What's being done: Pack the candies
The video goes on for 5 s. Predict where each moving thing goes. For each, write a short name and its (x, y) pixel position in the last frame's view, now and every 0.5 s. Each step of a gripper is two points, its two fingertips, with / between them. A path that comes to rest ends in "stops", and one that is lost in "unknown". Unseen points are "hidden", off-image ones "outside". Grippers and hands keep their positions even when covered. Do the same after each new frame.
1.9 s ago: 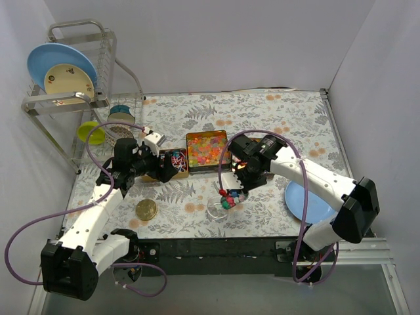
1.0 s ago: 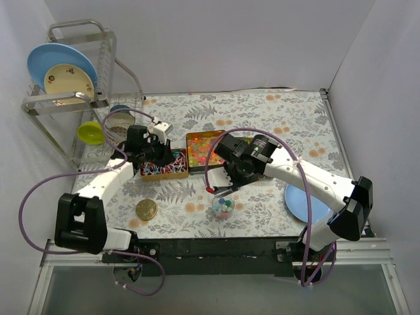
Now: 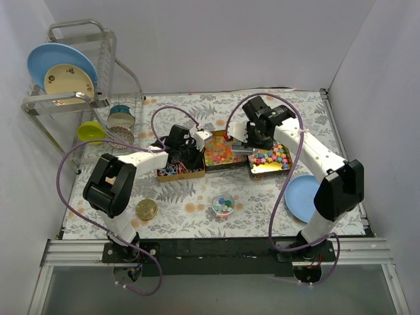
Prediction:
metal scoop: (247, 150) (235, 133) (228, 140) (222, 148) (222, 159) (220, 161) (221, 161) (224, 163) (227, 164) (233, 155) (243, 159)
robot's left gripper: (203, 165)/(203, 166) (191, 155)/(198, 161) (167, 170)/(174, 173) (167, 175)/(168, 176) (167, 171)/(168, 172) (168, 170)/(169, 170) (167, 173)/(169, 174) (167, 176)/(172, 180) (167, 172)/(172, 176) (168, 165)/(174, 169) (164, 160)/(175, 167)
robot's right gripper: (264, 148)/(264, 145) (257, 124)/(257, 122) (254, 122)/(252, 120) (246, 129)/(244, 127) (243, 146)/(242, 145) (237, 152)/(235, 150) (235, 157)/(234, 155) (235, 163)/(234, 161) (239, 165)/(238, 163) (245, 159)/(245, 157) (257, 160)/(256, 158)

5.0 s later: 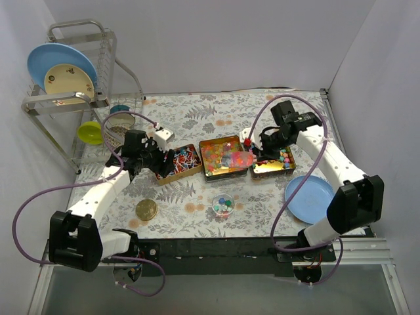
tin of lollipops: (178, 164) (178, 164) (178, 164) (178, 166) (182, 169) (193, 172) (198, 173) stops
tin of orange gummy candies: (222, 158) (222, 158) (222, 158) (223, 158) (226, 158) (236, 155) stops
tin of multicoloured star candies: (272, 156) (272, 156) (272, 156) (272, 156) (274, 156) (281, 153) stops
metal scoop: (243, 159) (243, 186) (239, 192) (242, 187) (263, 163) (267, 159) (263, 157) (236, 150) (221, 156) (214, 154) (218, 159)
robot's left gripper: (164, 160)/(175, 167) (164, 161)/(175, 169) (169, 160)/(177, 166) (181, 162)/(187, 168) (202, 167)/(206, 173) (216, 168)/(219, 174) (215, 158)/(221, 167) (191, 156)/(198, 155) (197, 154)/(201, 152) (200, 153)/(201, 153) (201, 160)/(201, 159)
robot's right gripper: (257, 160)/(256, 158) (259, 181)/(258, 178) (257, 181)/(256, 178) (259, 179)/(258, 176) (283, 162)/(283, 159) (284, 159)/(285, 157) (281, 158)/(281, 156) (253, 151)/(253, 148) (238, 155)/(238, 153) (230, 152)/(229, 150) (234, 154)/(237, 136)

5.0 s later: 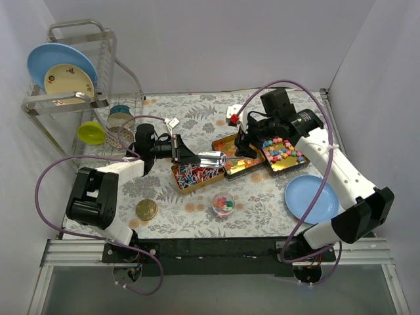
metal scoop: (218, 159) (218, 159) (217, 159) (217, 159) (216, 158) (215, 155) (215, 142) (217, 161) (212, 161) (209, 167) (203, 173)
robot's left gripper: (201, 160)/(201, 159) (201, 160)/(201, 160) (200, 160)/(200, 160) (199, 160)/(199, 160) (199, 159)/(199, 159) (197, 159)/(198, 158) (181, 165)/(184, 163) (171, 185)/(172, 184) (171, 189)/(172, 189) (177, 188)/(178, 187) (179, 188)/(179, 188)
robot's right gripper: (234, 154)/(236, 136) (230, 158)/(231, 145) (232, 156)/(232, 147) (230, 159)/(230, 151) (230, 160)/(231, 152) (229, 156)/(229, 154) (232, 139)/(231, 137) (228, 148)/(226, 146) (224, 146)/(222, 144) (223, 157)/(222, 155) (215, 169)/(213, 167)

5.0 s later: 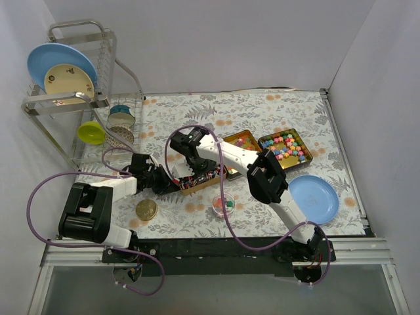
metal scoop: (203, 173) (200, 175) (201, 175) (204, 174) (207, 172) (219, 173) (238, 187) (239, 192) (237, 194) (226, 176) (210, 167)
robot's left gripper: (179, 188)/(179, 188) (178, 189)/(179, 188) (178, 188)/(179, 187) (178, 184)/(179, 183) (176, 182)/(178, 181) (170, 178)/(180, 176) (168, 173)/(178, 172) (167, 174)/(178, 173) (168, 173)/(178, 171) (173, 180)/(174, 180) (175, 188)/(175, 188)
robot's right gripper: (215, 169)/(213, 167) (215, 175)/(214, 173) (217, 179)/(216, 177) (220, 175)/(219, 173) (222, 170)/(221, 168) (237, 171)/(236, 169) (259, 178)/(258, 176) (262, 175)/(260, 173) (262, 172)/(261, 170) (256, 152)/(254, 150) (241, 143)/(240, 141)

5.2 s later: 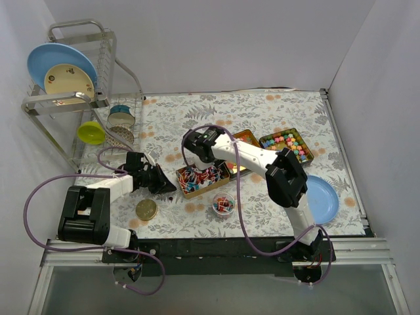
metal scoop: (205, 167) (197, 173) (193, 179) (200, 178) (207, 177) (219, 184) (231, 190) (229, 198) (229, 198) (239, 185) (267, 128)
robot's left gripper: (175, 188)/(176, 188) (177, 187)/(178, 186) (179, 187)/(180, 186) (178, 188)/(179, 188) (178, 186)/(179, 186) (175, 187)/(181, 183) (172, 183)/(180, 179) (169, 179)/(178, 176) (169, 177)/(178, 173) (169, 177)/(178, 174) (170, 173)/(179, 169)
robot's right gripper: (238, 144)/(236, 142) (227, 150)/(225, 148) (217, 161)/(216, 159) (225, 169)/(224, 166) (231, 163)/(230, 161) (257, 169)/(256, 167) (267, 173)/(266, 171) (260, 172)/(258, 169) (260, 170)/(258, 168) (270, 167)/(269, 164) (277, 134)/(278, 132)

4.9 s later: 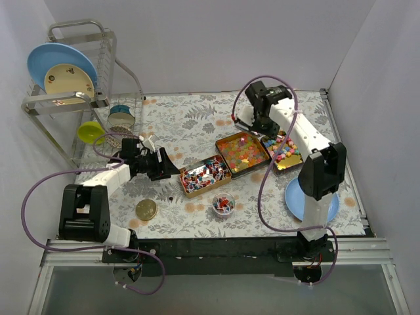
metal scoop: (257, 133) (294, 117) (317, 152) stops
robot's left gripper: (171, 176)/(179, 172) (168, 176)/(177, 174) (167, 166)/(176, 164) (161, 166)/(174, 164) (144, 169)/(160, 178) (139, 196)/(149, 215) (140, 200)/(148, 220) (141, 196)/(149, 215) (147, 175)/(155, 195) (145, 190)/(152, 210) (144, 196)/(151, 216)
robot's right gripper: (274, 139)/(275, 136) (309, 135)/(311, 134) (325, 168)/(327, 167) (321, 168)/(328, 166) (306, 144)/(326, 137) (272, 142)/(286, 131) (269, 143)/(283, 131) (267, 144)/(282, 132) (268, 145)/(283, 133) (270, 145)/(284, 132) (270, 148)/(284, 135)

